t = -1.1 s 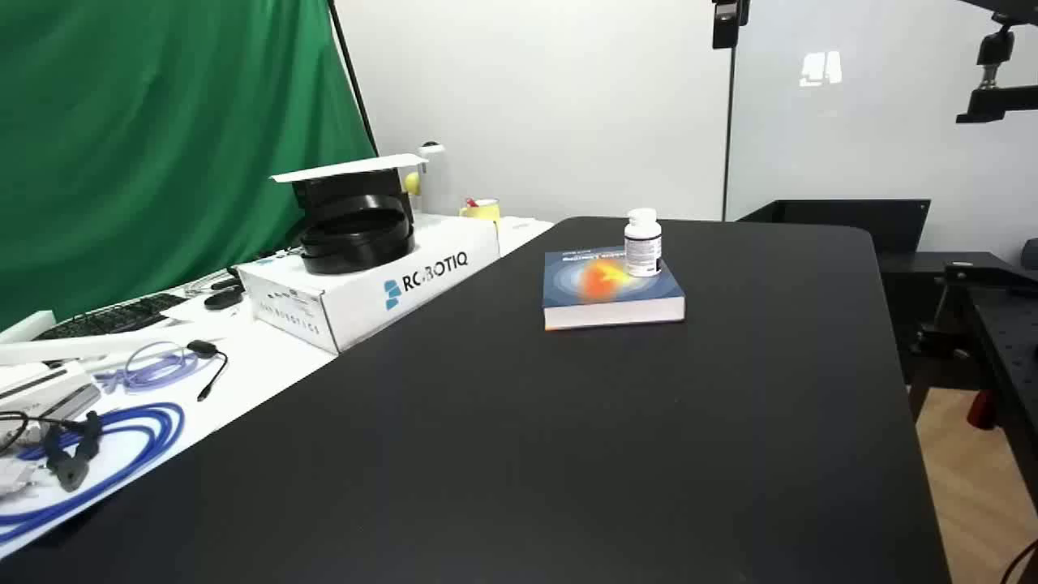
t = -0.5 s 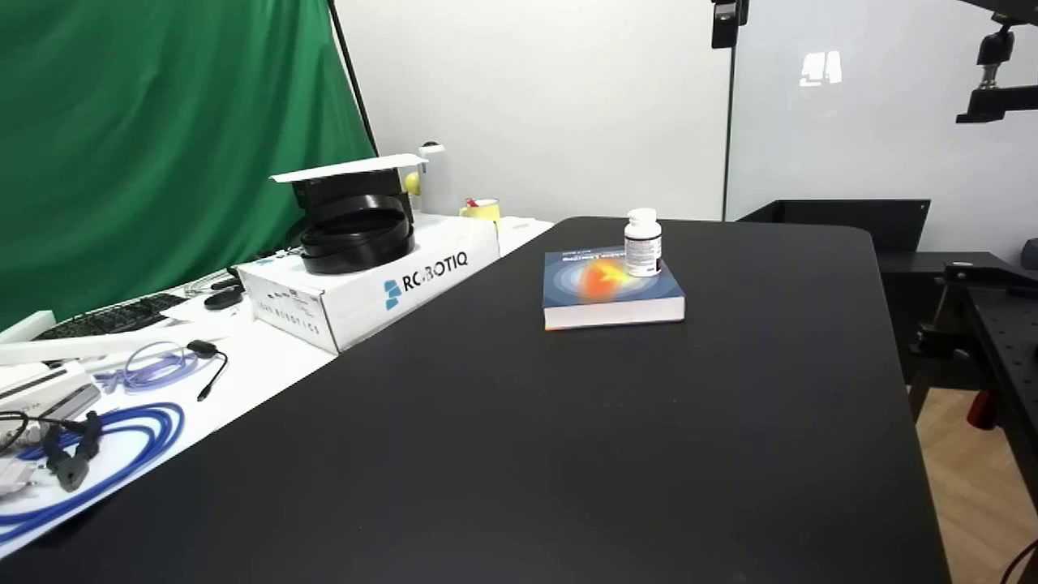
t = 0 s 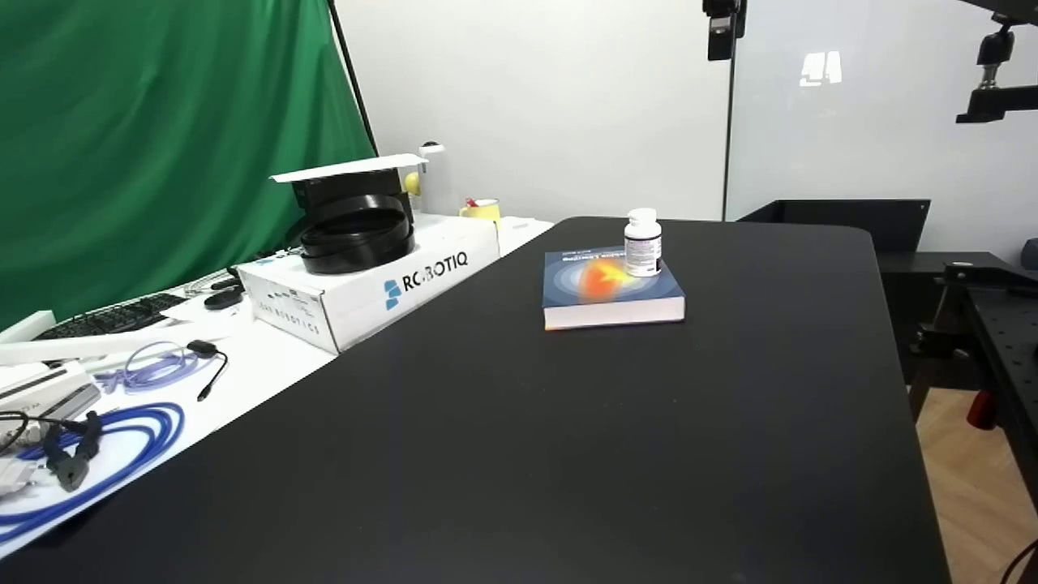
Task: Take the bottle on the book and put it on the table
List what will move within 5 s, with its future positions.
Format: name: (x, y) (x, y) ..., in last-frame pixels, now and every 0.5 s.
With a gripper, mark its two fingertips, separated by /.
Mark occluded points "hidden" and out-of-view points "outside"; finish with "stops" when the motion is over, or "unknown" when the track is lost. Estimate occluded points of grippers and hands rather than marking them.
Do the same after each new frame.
white pill bottle: (642, 243) (642, 243) (642, 243) (642, 243) (642, 243) (642, 241) (633, 230) (619, 214) (616, 209) (658, 253) (704, 309)
gripper: (730, 38)/(718, 58) (693, 90)/(672, 108) (663, 149)/(638, 168) (657, 198)/(630, 218) (654, 210)/(630, 228) (644, 217)/(631, 226) (640, 207)/(626, 216) (616, 181)/(603, 189) (612, 176)/(601, 184) (654, 218)/(650, 228) (699, 271)/(702, 288)

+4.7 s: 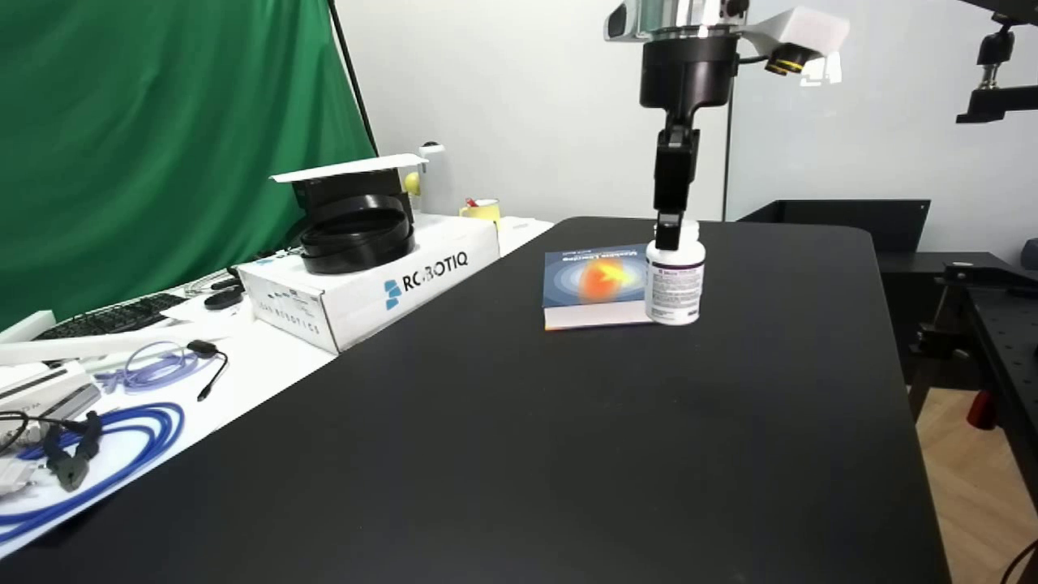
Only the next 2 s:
white pill bottle: (675, 273) (719, 327) (729, 355) (734, 370) (736, 374)
gripper: (670, 236)/(667, 249) (711, 287)/(716, 305) (715, 315)/(724, 337) (720, 328)/(735, 355) (714, 312)/(741, 360)

